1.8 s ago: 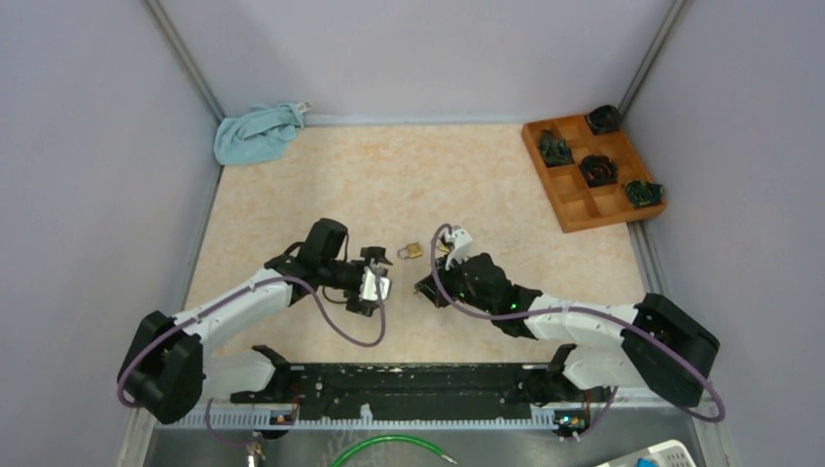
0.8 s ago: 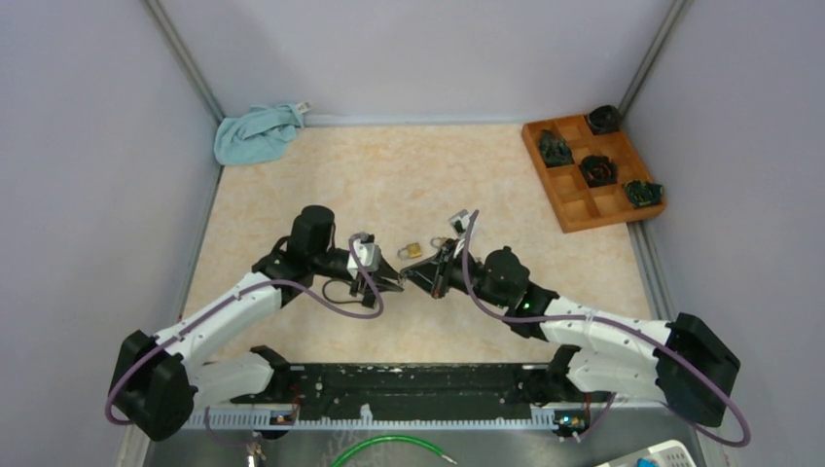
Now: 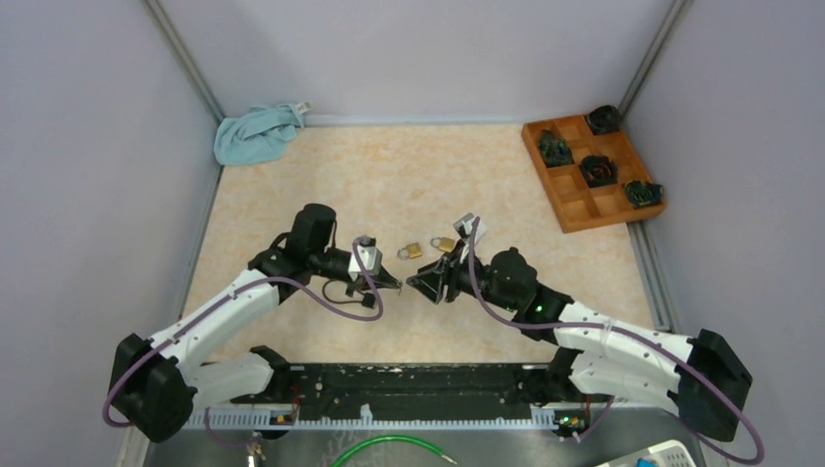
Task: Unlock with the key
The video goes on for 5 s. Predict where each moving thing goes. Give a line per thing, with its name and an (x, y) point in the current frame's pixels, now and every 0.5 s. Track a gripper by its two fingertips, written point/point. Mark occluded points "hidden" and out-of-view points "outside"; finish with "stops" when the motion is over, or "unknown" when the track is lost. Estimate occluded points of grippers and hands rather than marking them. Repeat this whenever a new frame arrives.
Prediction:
robot's right gripper: (408, 277)/(418, 269) (393, 284)/(401, 271) (394, 282)/(396, 278) (394, 282)/(394, 281) (394, 274)/(394, 274) (400, 272)/(400, 272) (401, 278)/(402, 277) (401, 281)/(401, 281) (404, 282)/(404, 281) (407, 285)/(408, 284) (406, 292)/(414, 275)

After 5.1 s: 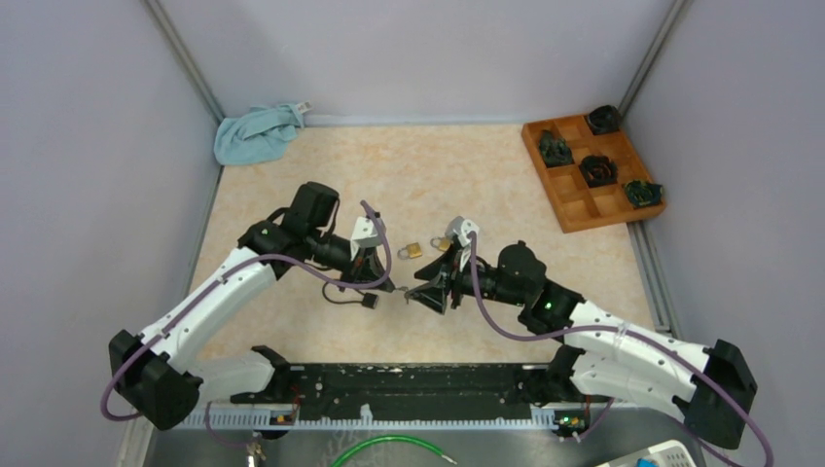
small silver keys on a ring: (405, 292) (401, 293) (401, 292) (401, 290) (416, 286) (434, 289) (436, 291) (435, 286) (422, 261) (409, 234) (402, 222)
black cable loop padlock: (351, 294) (351, 294) (351, 294) (351, 294) (351, 294) (351, 294) (350, 293) (351, 275) (361, 216) (356, 202) (354, 199)
robot's left gripper: (394, 288)/(394, 288) (393, 290)/(393, 290) (393, 288)/(393, 288) (395, 278)/(392, 296) (383, 259)/(382, 298) (375, 283)/(367, 318) (374, 289)/(367, 307) (371, 302)/(370, 303) (378, 212)/(378, 223) (373, 204)/(375, 215) (373, 202)/(375, 214)
robot's right gripper: (406, 291)/(413, 274) (397, 288)/(401, 278) (399, 289)/(401, 283) (400, 286)/(401, 285) (413, 279)/(413, 278) (435, 284)/(435, 284) (438, 285)/(438, 285) (439, 287)/(439, 286) (422, 251)/(423, 250) (411, 228)/(411, 227) (400, 212)/(401, 211)

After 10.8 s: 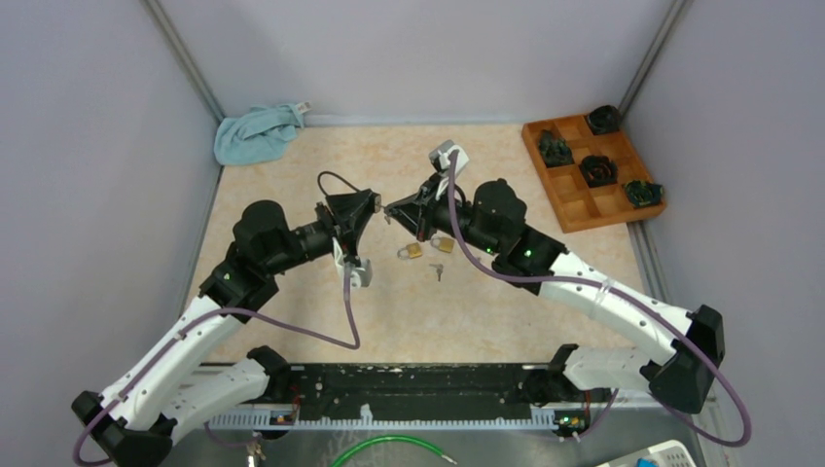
small silver keys on a ring: (385, 212) (384, 214) (384, 220) (386, 227) (387, 235) (385, 241) (385, 244) stops
black cable loop padlock: (352, 195) (351, 195) (351, 196) (353, 201) (354, 206) (353, 210) (354, 212) (353, 212) (350, 212) (351, 214) (353, 218)
robot's left gripper: (372, 195)/(374, 206) (372, 195)/(374, 206) (372, 199)/(373, 209) (376, 215)/(375, 223) (376, 218)/(375, 225) (375, 225)/(372, 231) (375, 230)/(372, 235) (375, 231)/(371, 236) (373, 226)/(370, 231) (373, 228)/(370, 232) (376, 235)/(373, 240)
robot's right gripper: (385, 208)/(386, 207) (384, 210)/(384, 209) (383, 214)/(383, 214) (386, 229)/(386, 228) (386, 231)/(386, 231) (384, 238)/(384, 237) (384, 243)/(384, 243) (383, 244)/(383, 243) (378, 241)/(378, 240) (379, 242)/(379, 242) (383, 248)/(384, 247)

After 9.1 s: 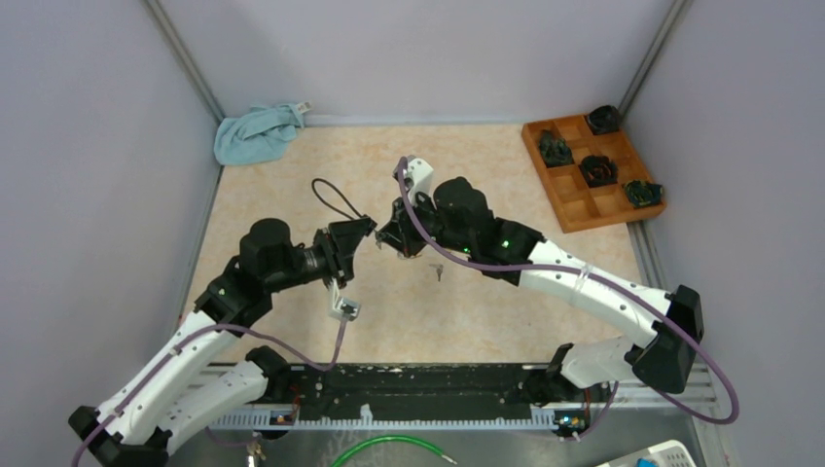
robot's right gripper: (376, 233)/(377, 233) (373, 231)/(373, 231) (369, 224)/(377, 217) (394, 217)/(409, 204) (386, 226)/(393, 219) (383, 238)/(391, 229) (386, 241)/(389, 238) (384, 238)/(384, 238) (381, 235)/(381, 234) (375, 231)/(375, 231) (376, 227)/(376, 227)

